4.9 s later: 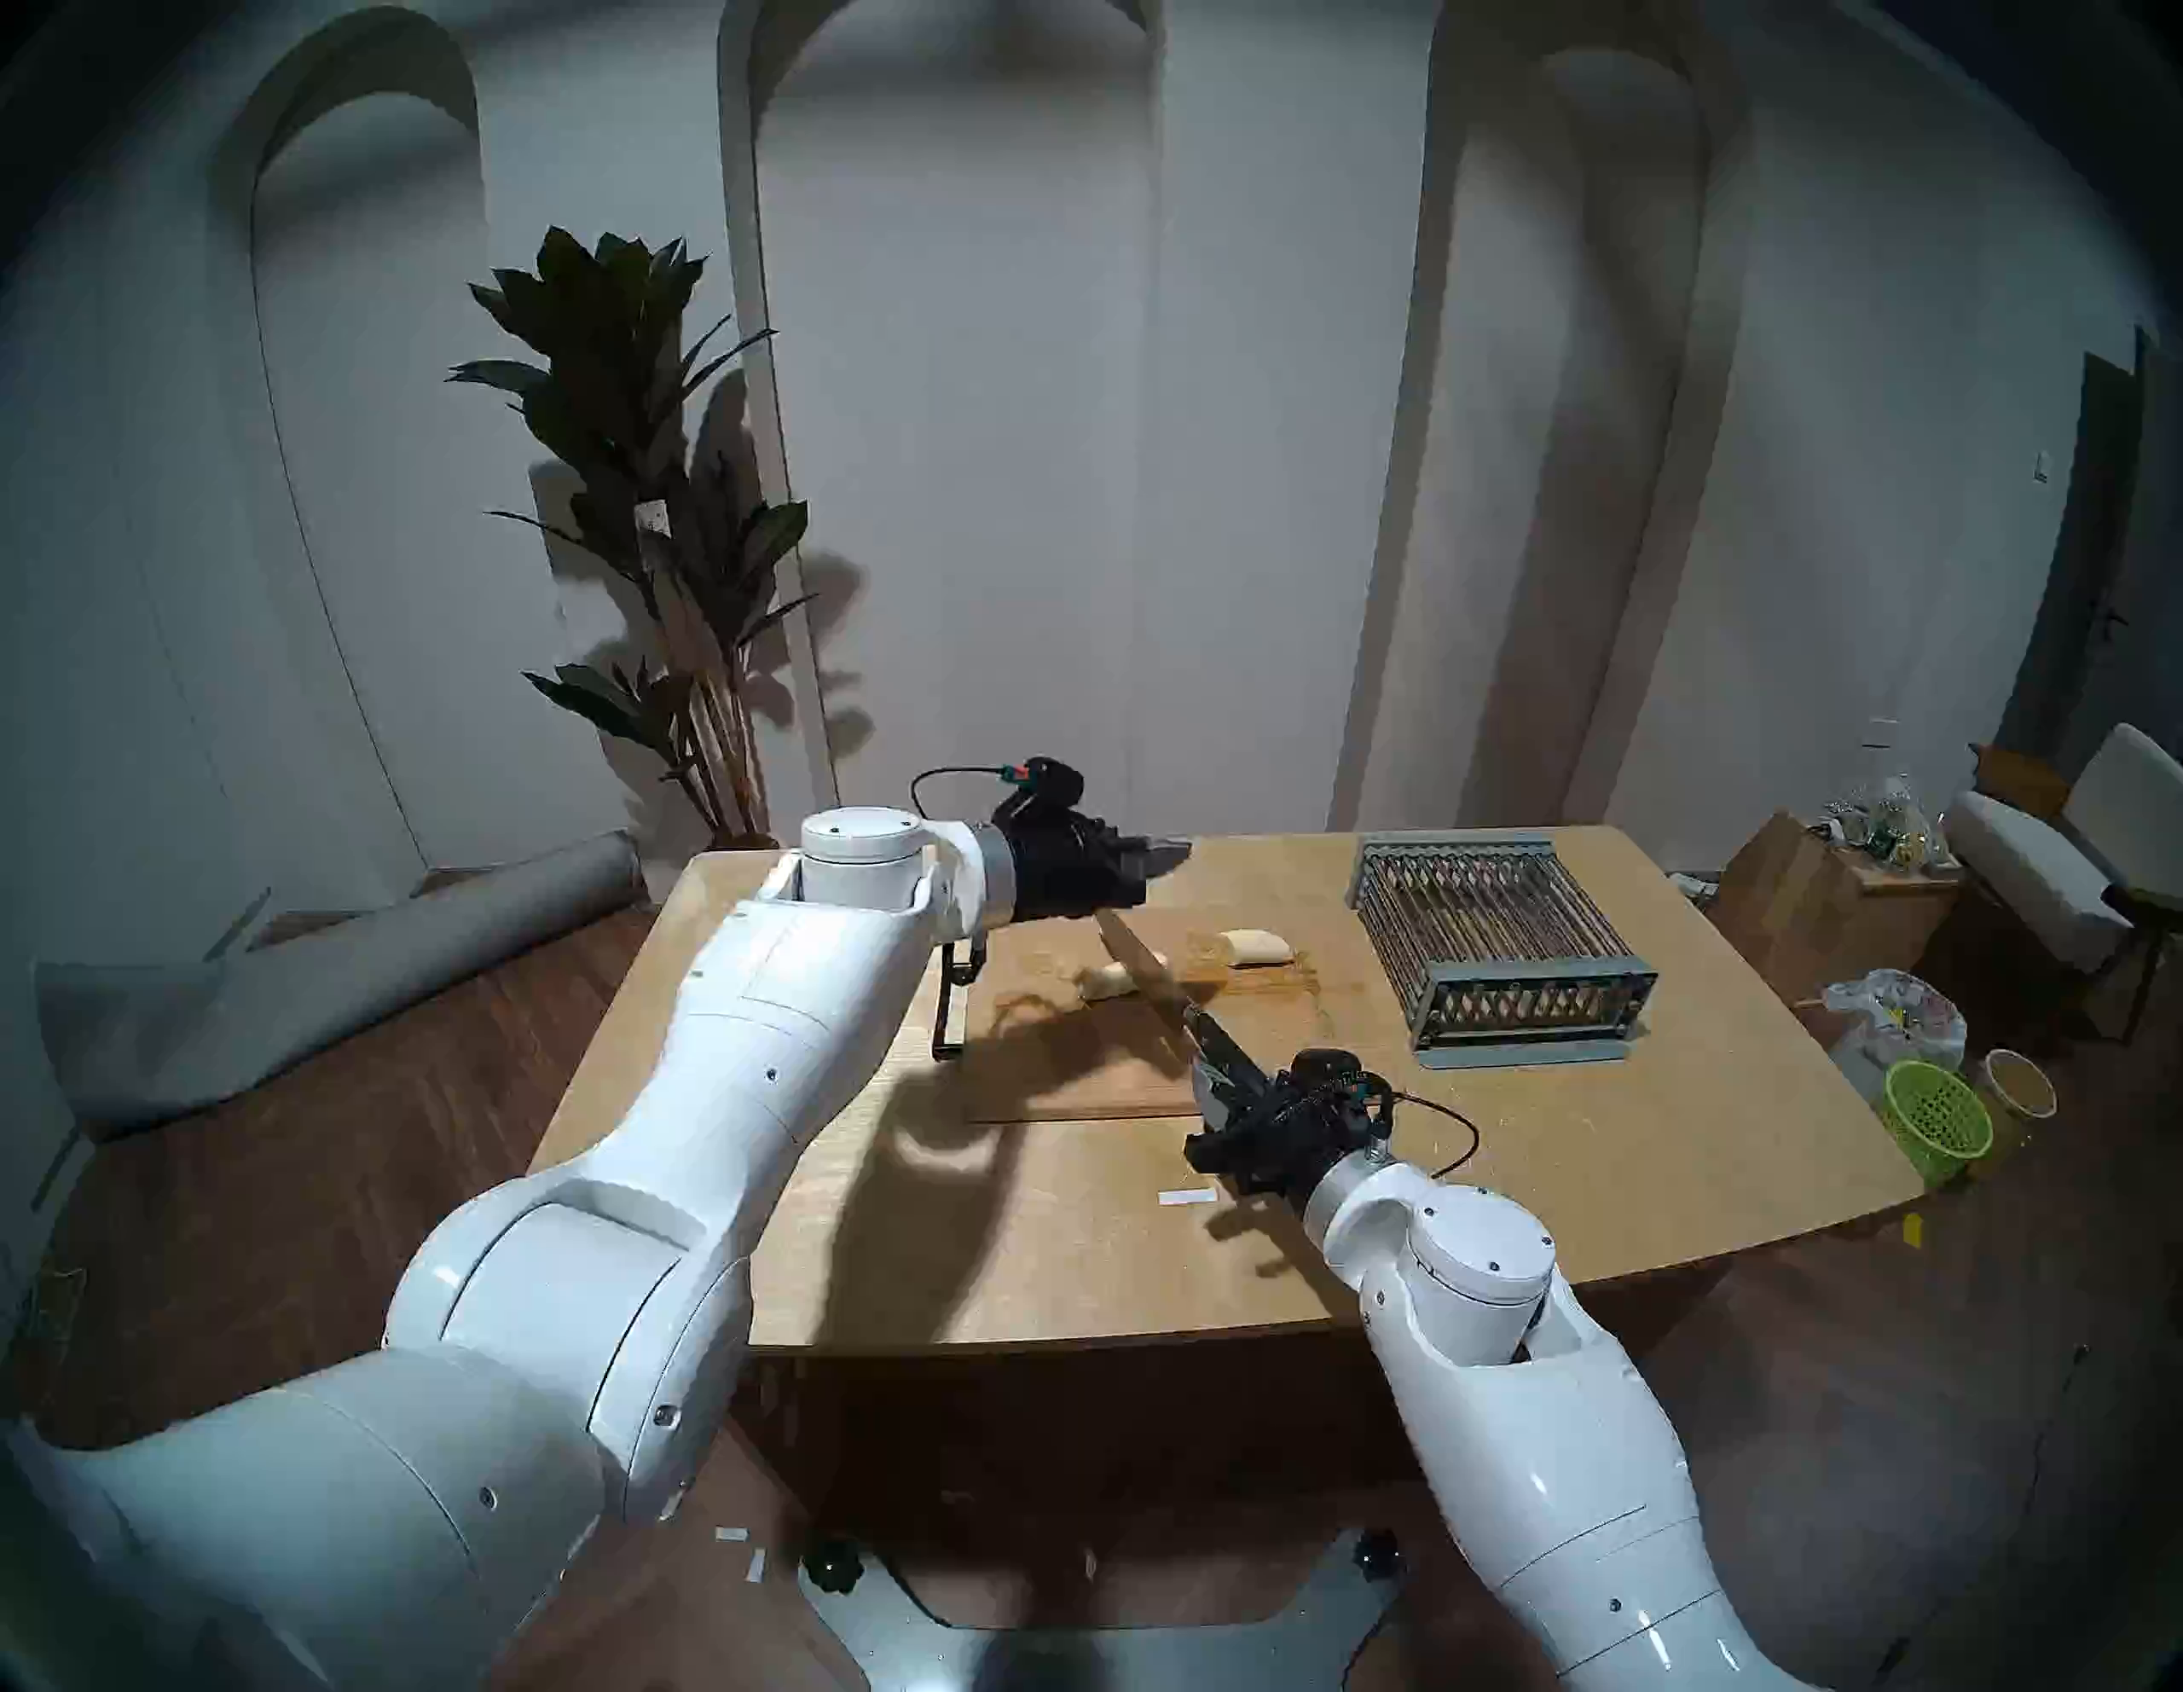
black-handled kitchen knife: (1177, 1003) (1177, 1003) (1177, 1003) (1184, 1010) (1189, 1013) (1199, 1013) (1208, 1016) (1211, 1013) (1215, 984) (1263, 922) (1287, 930)
robot's left gripper: (1179, 859)/(1181, 860) (1166, 965)/(1168, 966) (1148, 960)/(1149, 961) (1150, 965)/(1152, 966) (1149, 969)/(1151, 969) (1096, 886)/(1097, 885) (1037, 724)/(1039, 723) (1023, 724)/(1024, 723) (1019, 725)/(1021, 724) (1044, 752)/(1046, 751) (1039, 787)/(1041, 787)
robot's right gripper: (1201, 1060)/(1178, 1065) (1200, 1060)/(1178, 1064) (1201, 1060)/(1178, 1064) (1216, 1059)/(1193, 1063) (1222, 1063)/(1200, 1066) (1237, 1057)/(1214, 1061) (1237, 1078)/(1218, 1075) (1217, 1079)/(1195, 1082) (1261, 1002)/(1238, 1012) (1280, 969)/(1256, 977) (1305, 980)/(1281, 986)

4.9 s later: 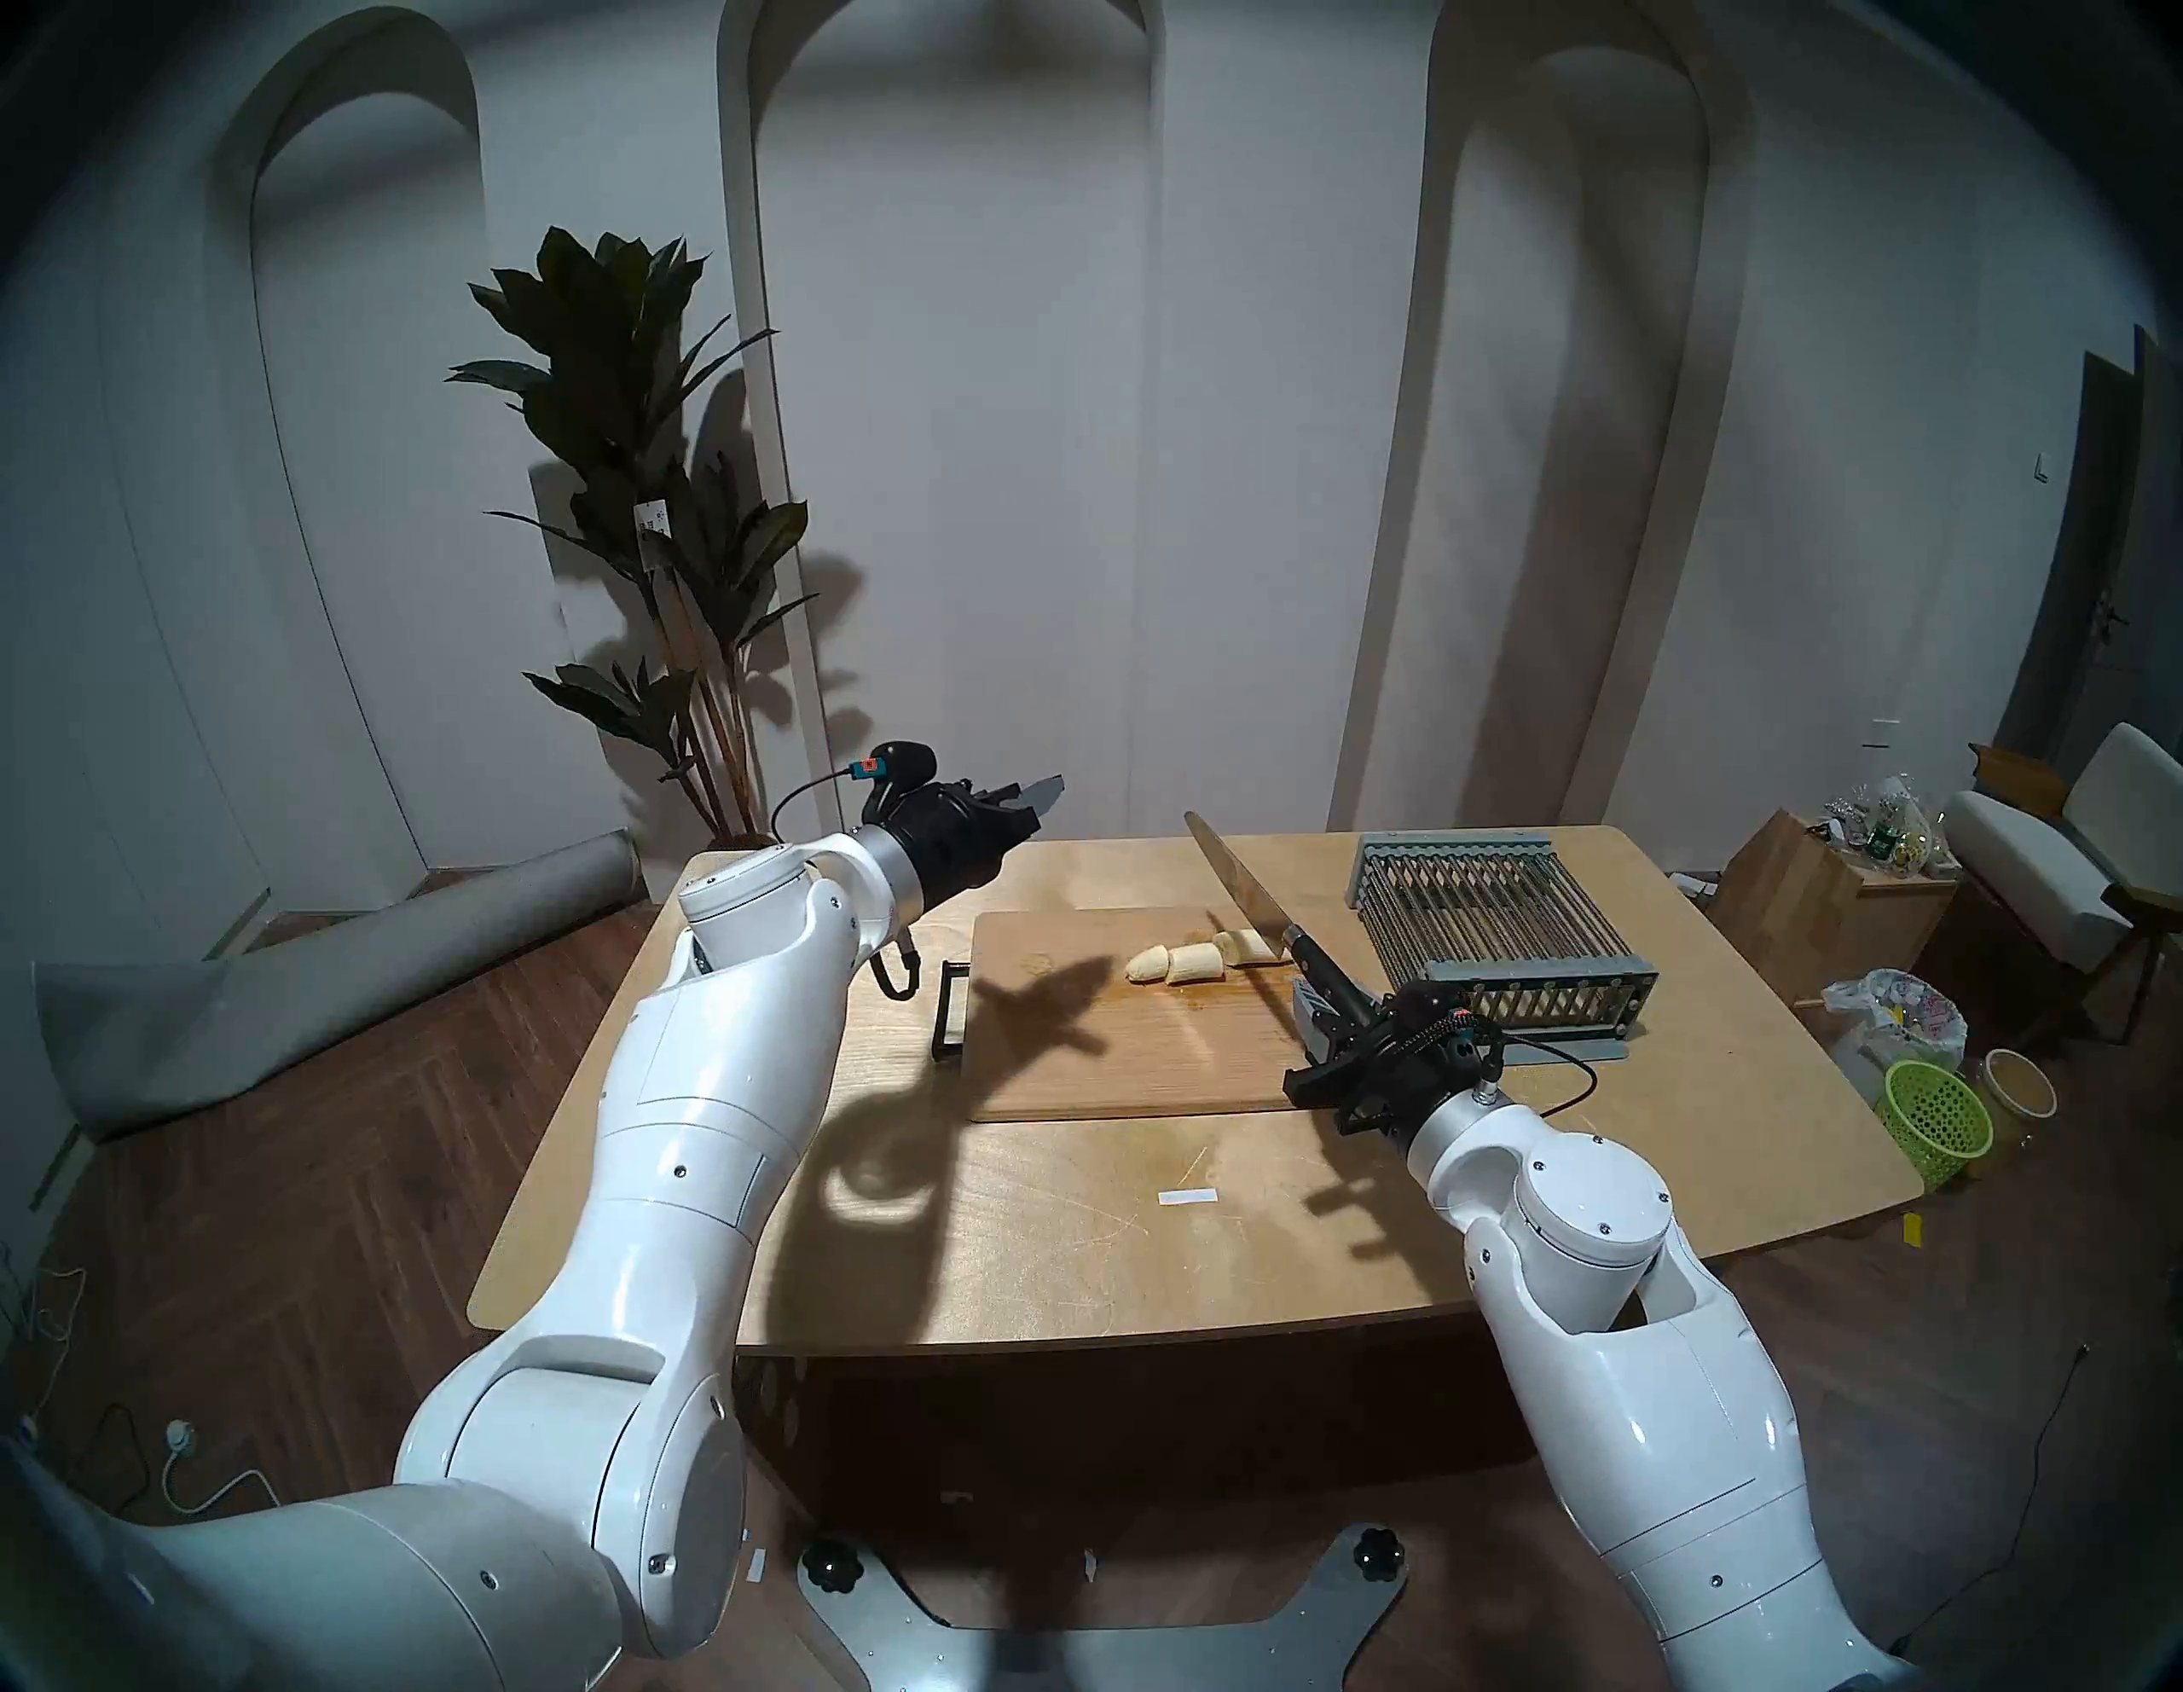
black-handled kitchen knife: (1283, 928) (1306, 936) (1330, 945) (1337, 976) (1330, 965) (1320, 970) (1317, 972) (1319, 975) (1323, 987) stops
robot's left gripper: (1044, 786)/(1046, 786) (972, 797)/(974, 797) (970, 805)/(972, 805) (1052, 795)/(1054, 795) (1215, 831)/(1217, 832) (1285, 848)/(1287, 849) (1291, 919)/(1293, 919) (1302, 918)/(1304, 919) (1318, 929)/(1320, 930) (1339, 989)/(1341, 990) (1345, 989)/(1346, 990)
robot's right gripper: (1303, 979)/(1279, 985) (1323, 972)/(1299, 978) (1353, 998)/(1329, 1004) (1360, 1022)/(1338, 1027) (1350, 1011)/(1328, 1015) (1330, 1016)/(1308, 1020) (1329, 1018)/(1307, 1022) (1340, 1026)/(1318, 1029) (1343, 1038)/(1321, 1041) stops

